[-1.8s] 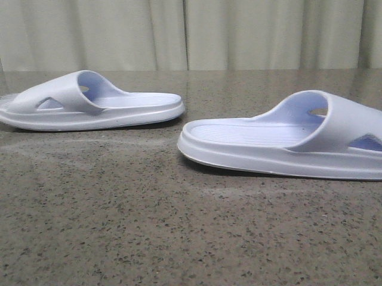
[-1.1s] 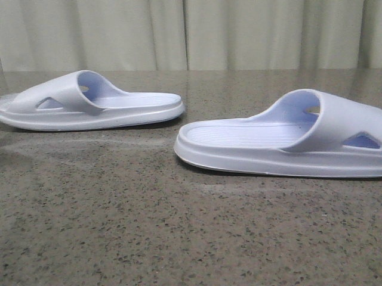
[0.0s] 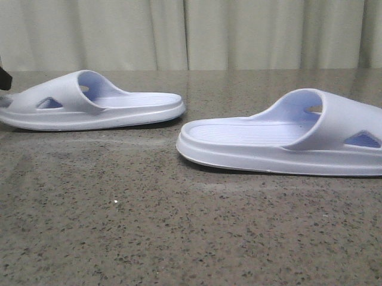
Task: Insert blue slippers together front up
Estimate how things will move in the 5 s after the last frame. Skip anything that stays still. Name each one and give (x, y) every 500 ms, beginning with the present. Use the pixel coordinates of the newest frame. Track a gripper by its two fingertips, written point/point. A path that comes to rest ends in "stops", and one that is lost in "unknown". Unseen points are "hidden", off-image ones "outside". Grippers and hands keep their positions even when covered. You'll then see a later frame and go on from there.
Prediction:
pale blue slipper: (89, 107) (89, 107) (93, 107) (79, 100) (65, 80) (82, 51) (84, 46) (86, 55) (97, 76) (97, 80) (99, 83)
pale blue slipper: (295, 138) (297, 137) (297, 137) (290, 107) (277, 36) (263, 14) (254, 17) (220, 39) (185, 59) (165, 65) (170, 72)
left gripper: (11, 82)/(0, 126) (23, 93)/(6, 127) (20, 100)/(10, 123) (11, 82)/(0, 104) outside outside outside outside (30, 36)/(13, 51) (30, 41)/(12, 55) (29, 42)/(12, 58)
right gripper: outside outside outside outside (377, 12)/(381, 35) outside (347, 6)/(365, 18) (304, 32)/(322, 45) (257, 55)/(273, 67) (233, 62)/(249, 73) (252, 54)/(264, 69)

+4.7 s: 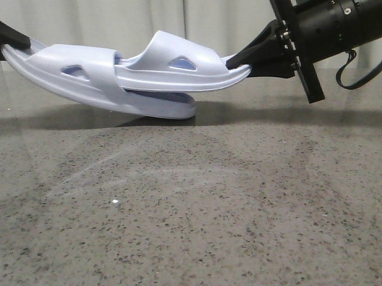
pale blue slipper: (95, 80) (101, 84) (110, 88) (112, 95) (112, 104) (112, 109) stops
pale blue slipper: (158, 67) (178, 76) (187, 82) (184, 82) (178, 80) stops
left gripper: (29, 43)/(12, 57) (29, 42)/(12, 58) (38, 49)/(21, 63) outside outside outside outside outside outside outside outside
right gripper: (226, 64)/(242, 74) (270, 47)/(279, 66) (300, 34)/(308, 57) outside outside outside outside outside outside outside outside

